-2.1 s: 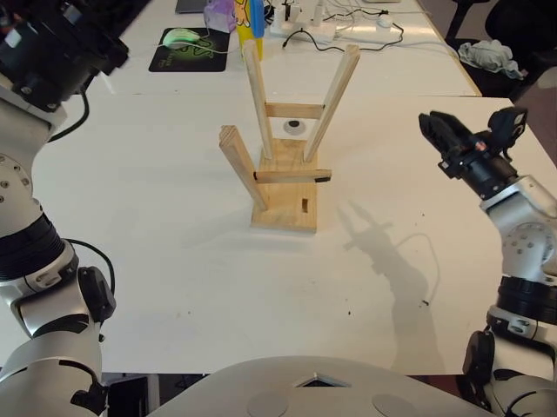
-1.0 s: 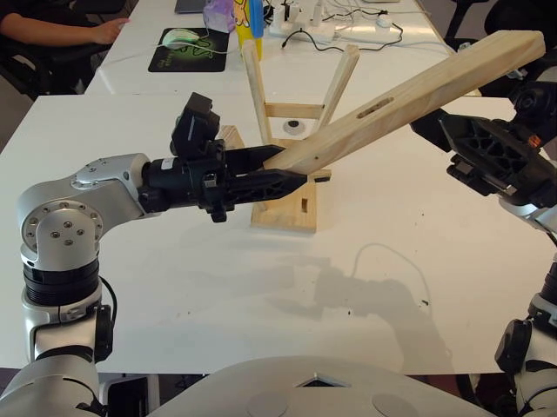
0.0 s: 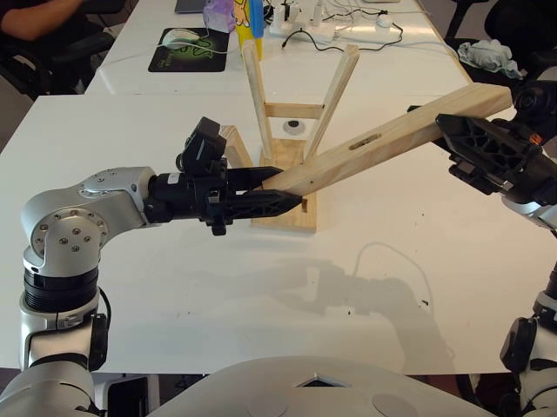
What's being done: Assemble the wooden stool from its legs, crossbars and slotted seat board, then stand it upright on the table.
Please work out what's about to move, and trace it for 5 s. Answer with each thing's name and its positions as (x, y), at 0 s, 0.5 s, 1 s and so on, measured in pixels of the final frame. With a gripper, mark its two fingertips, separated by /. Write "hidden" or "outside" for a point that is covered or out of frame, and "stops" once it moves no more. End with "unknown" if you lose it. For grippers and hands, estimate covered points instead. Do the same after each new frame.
wooden stool frame: (286, 152) (286, 152) (286, 152) (286, 152) (286, 152) (284, 152) (279, 151) (272, 149) stops
slotted wooden leg: (384, 142) (377, 158) (381, 173) (396, 181) (403, 182) (401, 169) (385, 159) (352, 169) (341, 168) (334, 164) (324, 169)
left gripper: (284, 171)/(303, 200) (291, 167)/(303, 193) (290, 179)/(300, 204) (282, 205)/(295, 229) (292, 203)/(304, 221) (283, 210)/(289, 216) (275, 212)/(280, 217) (265, 210)/(271, 215) stops
right gripper: (408, 108)/(436, 117) (403, 122)/(419, 131) (403, 138)/(412, 148) (414, 151)/(416, 163) (421, 155)/(420, 166) (419, 142)/(418, 154) (404, 131)/(401, 146) (368, 142)/(362, 160) (352, 144)/(347, 162) (339, 138)/(336, 160) (327, 145)/(323, 168)

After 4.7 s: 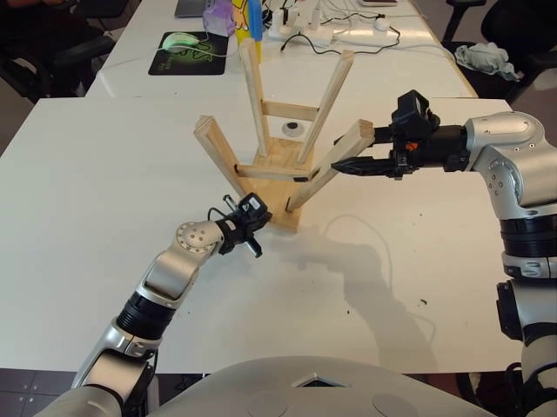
wooden stool frame: (274, 149) (271, 153) (268, 152) (263, 148) (259, 145) (256, 143) (255, 142) (253, 142) (255, 141) (260, 140) (262, 139)
slotted wooden leg: (331, 166) (320, 170) (314, 166) (307, 163) (299, 159) (294, 158) (292, 158) (289, 157) (291, 156) stops
left gripper: (266, 210)/(272, 215) (264, 212)/(269, 217) (262, 212)/(267, 217) (261, 210)/(266, 215) (259, 208)/(264, 214) (257, 207)/(262, 212) (255, 205)/(260, 210) (253, 195)/(259, 198) (253, 190)/(259, 192) stops
right gripper: (334, 142)/(331, 165) (322, 147)/(318, 170) (315, 142)/(312, 163) (302, 138)/(301, 159) (289, 134)/(291, 155) (284, 133)/(285, 154) (285, 134)/(282, 155) (284, 133)/(279, 154) (284, 147)/(280, 168) (316, 175)/(310, 195) (322, 132)/(316, 147)

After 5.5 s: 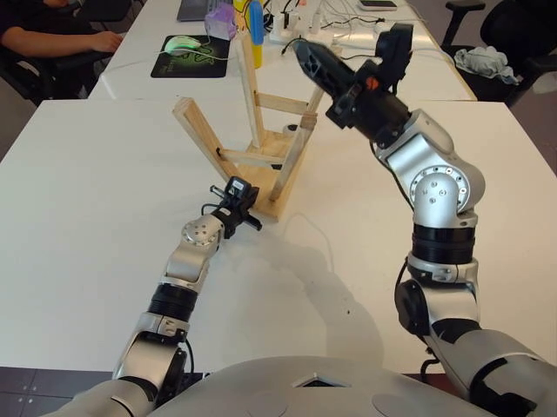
wooden stool frame: (262, 139) (264, 139) (265, 140) (265, 139) (264, 138) (266, 137) (275, 138) (285, 139) (293, 139) stops
slotted wooden leg: (294, 157) (294, 159) (293, 160) (293, 160) (292, 159) (295, 158) (310, 155) (325, 152) (338, 150) (341, 149) (342, 149)
left gripper: (253, 186)/(259, 188) (253, 186)/(259, 188) (253, 187)/(259, 188) (252, 189)/(258, 191) (250, 192)/(256, 193) (247, 191)/(253, 193) (242, 177)/(248, 179) (238, 163)/(243, 166) (236, 153)/(241, 157) (245, 165)/(250, 167) (249, 183)/(255, 186)
right gripper: (298, 39)/(293, 45) outside outside outside outside (330, 163)/(326, 166) (333, 160)/(330, 163) (337, 156)/(333, 160) (340, 154)/(336, 159) (340, 160)/(335, 165) (337, 163)/(332, 167)

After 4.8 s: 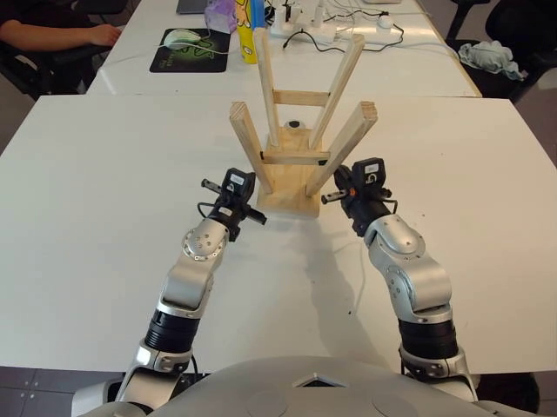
wooden stool frame: (297, 139) (297, 139) (299, 139) (308, 144) (330, 159) (330, 159) (329, 159) (315, 172) (300, 184) stops
slotted wooden leg: (342, 149) (343, 149) (338, 152) (306, 164) (278, 177) (278, 177) (277, 177) (255, 189) (233, 201) stops
left gripper: (250, 172)/(255, 174) (249, 200)/(254, 203) (250, 218)/(255, 222) (257, 198)/(262, 203) (252, 199)/(257, 204) (240, 202)/(245, 206) (224, 208)/(229, 211) (225, 218)/(230, 222) (227, 229)/(231, 233) (207, 224)/(214, 233) (228, 211)/(241, 230)
right gripper: (340, 164)/(335, 169) (332, 161)/(327, 166) (320, 160)/(316, 164) (295, 168)/(293, 171) (310, 150)/(307, 155) (383, 96)/(379, 100) (435, 167)/(433, 170) (393, 202)/(392, 206) (352, 237)/(352, 242) (373, 226)/(362, 238) (359, 220)/(338, 241)

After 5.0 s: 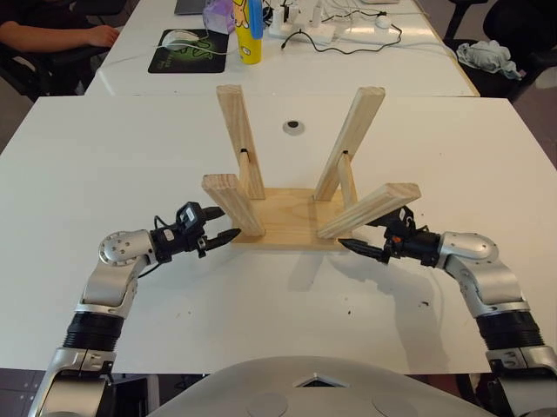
wooden stool frame: (301, 186) (304, 186) (303, 186) (306, 189) (299, 183) (313, 200) (285, 213) (284, 211) (284, 202) stops
slotted wooden leg: (234, 205) (238, 207) (238, 207) (237, 197) (223, 168) (260, 155) (215, 182) (208, 185) (210, 218) (207, 215) (206, 215)
left gripper: (228, 211)/(241, 230) (239, 222)/(250, 242) (249, 225)/(262, 242) (250, 234)/(261, 248) (246, 240)/(256, 255) (244, 215)/(254, 222) (249, 258)/(252, 285) (235, 257)/(250, 290) (228, 245)/(248, 268) (222, 241)/(240, 264) (176, 214)/(191, 228)
right gripper: (359, 220)/(338, 241) (348, 221)/(328, 242) (344, 223)/(327, 239) (348, 231)/(335, 246) (362, 221)/(354, 236) (359, 256)/(347, 270) (343, 260)/(334, 276) (338, 256)/(329, 271) (336, 248)/(317, 266) (350, 245)/(334, 267) (386, 213)/(375, 228)

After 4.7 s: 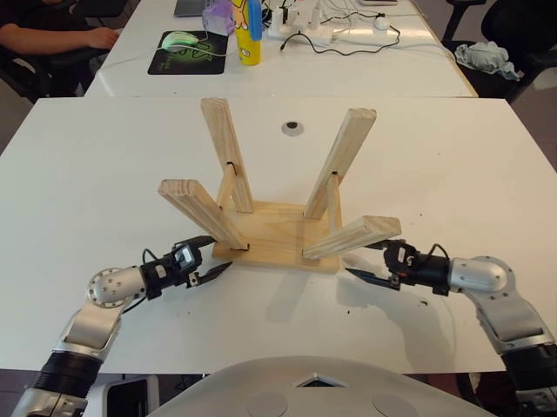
wooden stool frame: (279, 200) (282, 201) (281, 200) (281, 200) (282, 196) (281, 196) (271, 192) (264, 173) (261, 155) (262, 149) (258, 149)
slotted wooden leg: (205, 215) (207, 215) (205, 215) (205, 215) (208, 220) (207, 220) (199, 199) (193, 171) (191, 144) (195, 136) (191, 136)
left gripper: (218, 239)/(233, 262) (149, 197)/(164, 206) (165, 3)/(172, 8) (175, 15)/(182, 20) outside (280, 148)/(285, 153) (312, 103)/(317, 109) (233, 46)/(241, 48) (169, 0)/(180, 0) outside (180, 0)/(190, 0)
right gripper: (359, 244)/(345, 268) (405, 192)/(396, 201) (347, 237)/(345, 242) (318, 235)/(317, 241) (314, 228)/(315, 233) (313, 226)/(314, 231) (308, 226)/(309, 231) (297, 209)/(297, 214) (290, 194)/(289, 199) stops

